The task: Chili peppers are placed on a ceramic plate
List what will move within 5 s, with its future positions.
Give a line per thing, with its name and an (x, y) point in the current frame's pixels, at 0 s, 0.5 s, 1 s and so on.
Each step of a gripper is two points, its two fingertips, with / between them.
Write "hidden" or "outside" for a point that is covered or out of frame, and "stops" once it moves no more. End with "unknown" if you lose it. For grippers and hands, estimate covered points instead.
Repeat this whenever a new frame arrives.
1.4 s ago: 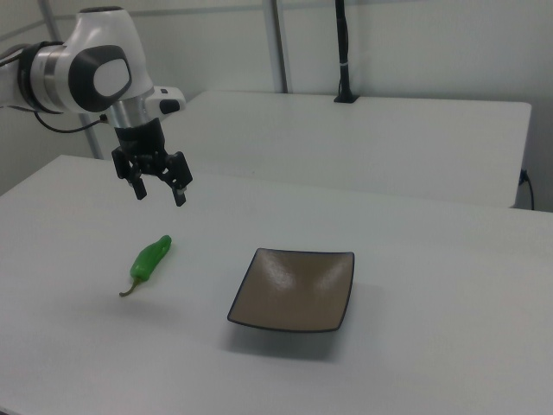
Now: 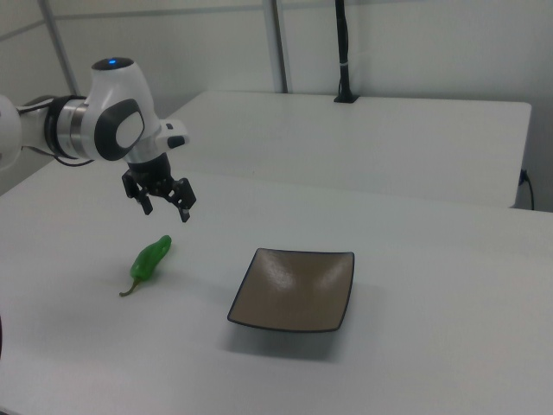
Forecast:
green chili pepper: (149, 261) (149, 261) (148, 261) (148, 261) (181, 245) (213, 229) (249, 232) (279, 246) (285, 271) (290, 290) (290, 290)
gripper: (186, 220)/(152, 213) (172, 256)/(139, 250) (166, 268)/(137, 263) (160, 267)/(147, 265) (172, 250)/(158, 250) (220, 225)/(204, 227) (259, 239)/(243, 242) (292, 243)/(267, 254) (294, 234)/(250, 248) (255, 223)/(216, 223) (221, 208)/(185, 202)

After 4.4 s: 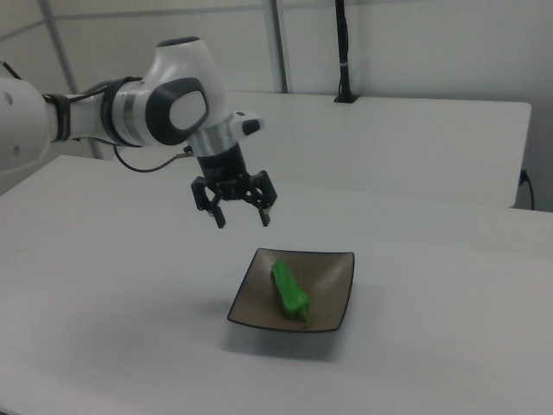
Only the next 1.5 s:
gripper: (266, 225)/(226, 227) (230, 211)/(195, 207) (198, 213)/(161, 207) (203, 212)/(165, 208)

